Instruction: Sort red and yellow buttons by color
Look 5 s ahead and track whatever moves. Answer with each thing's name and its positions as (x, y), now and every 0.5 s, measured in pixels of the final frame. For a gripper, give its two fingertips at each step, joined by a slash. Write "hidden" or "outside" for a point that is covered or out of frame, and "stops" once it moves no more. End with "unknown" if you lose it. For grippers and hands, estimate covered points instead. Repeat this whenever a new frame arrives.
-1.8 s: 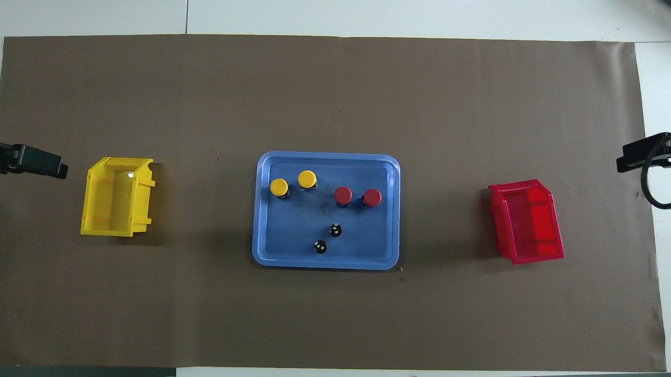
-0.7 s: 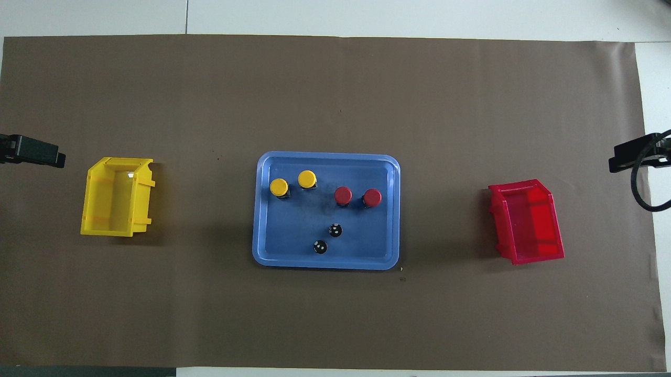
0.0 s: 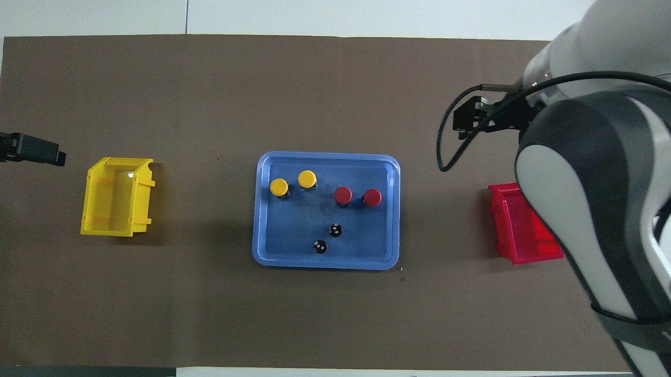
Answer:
robot's left gripper: (57, 158)/(2, 155) (52, 158)/outside (51, 156)/outside (103, 142)/(49, 147) (195, 127)/(151, 144) (217, 129)/(176, 146) (260, 156)/(217, 169) (282, 180)/(241, 187) (290, 188)/(251, 194) (291, 184)/(255, 190) (292, 182)/(258, 188)
robot's right gripper: (516, 138)/(461, 133) (410, 164)/(366, 158) (401, 189)/(361, 185) (388, 196)/(356, 196) (389, 198)/(361, 199) (385, 194)/(363, 195) (383, 192)/(367, 193) (476, 169)/(457, 172) (549, 205)/(530, 208) (553, 218)/(535, 220) (547, 225)/(530, 227)

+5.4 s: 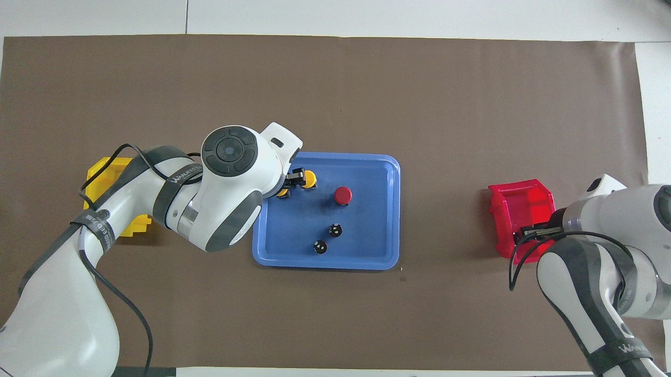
yellow push button: (280, 188) (277, 187) (213, 177) (109, 171) (77, 189) (101, 206) (110, 212) stops
red push button: (343, 196) (343, 196) (343, 196) (343, 196) (343, 196) hidden hidden hidden hidden hidden (505, 180)
robot's left gripper: (291, 182)/(261, 187) (284, 180)/(267, 184) (228, 169)/(209, 173) (114, 163)/(92, 165) (80, 184)/(60, 184) (100, 201)/(81, 202) (112, 206)/(94, 206) (116, 206)/(98, 207) (119, 207)/(95, 207) (108, 191)/(76, 192) (209, 167)/(164, 177)
robot's right gripper: (540, 230)/(523, 232) (544, 231)/(520, 234) (551, 223)/(525, 227) (508, 182)/(476, 186) (385, 167)/(352, 167) (360, 175)/(329, 177) (357, 188)/(329, 190) (356, 191)/(332, 193) (352, 190)/(335, 192) (403, 171)/(383, 172) (533, 173)/(512, 174)

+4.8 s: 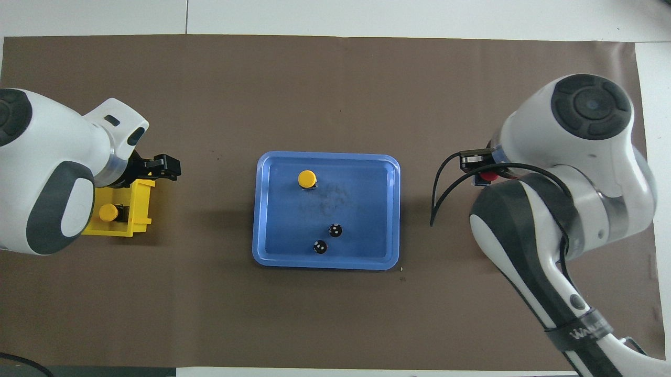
yellow push button: (307, 180) (307, 180) (307, 180) (307, 180) (307, 180) (307, 180) (307, 180) (284, 175) (236, 163) (109, 150) (104, 159)
red push button: (486, 176) (544, 188) (536, 205) (529, 212) (524, 214) stops
robot's left gripper: (174, 173)/(131, 181) (272, 168)/(229, 178) (315, 166)/(278, 177) (322, 166)/(289, 176) (319, 168)/(291, 177) (316, 171)/(292, 178) (315, 171)/(292, 179) (311, 172)/(295, 178) (253, 155)/(236, 162) (106, 139)/(85, 143) (105, 150)/(86, 151)
robot's right gripper: (502, 168)/(480, 169) (555, 181)/(535, 182) (545, 200)/(526, 202) (542, 205)/(524, 208) (536, 205)/(517, 207) (536, 205)/(515, 208) (541, 203)/(518, 206) (560, 185)/(532, 190) (604, 175)/(549, 184) outside/(614, 167) outside/(627, 162)

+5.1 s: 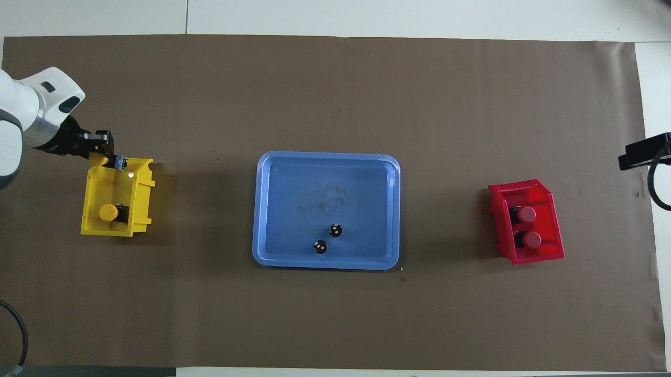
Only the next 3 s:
yellow push button: (106, 160) (107, 174) (111, 181) stops
robot's left gripper: (107, 152)/(88, 153) (108, 166)/(89, 166) (113, 174)/(96, 175) (119, 174)/(101, 174) (115, 164)/(74, 166) (104, 152)/(57, 152) (74, 158)/(16, 157)

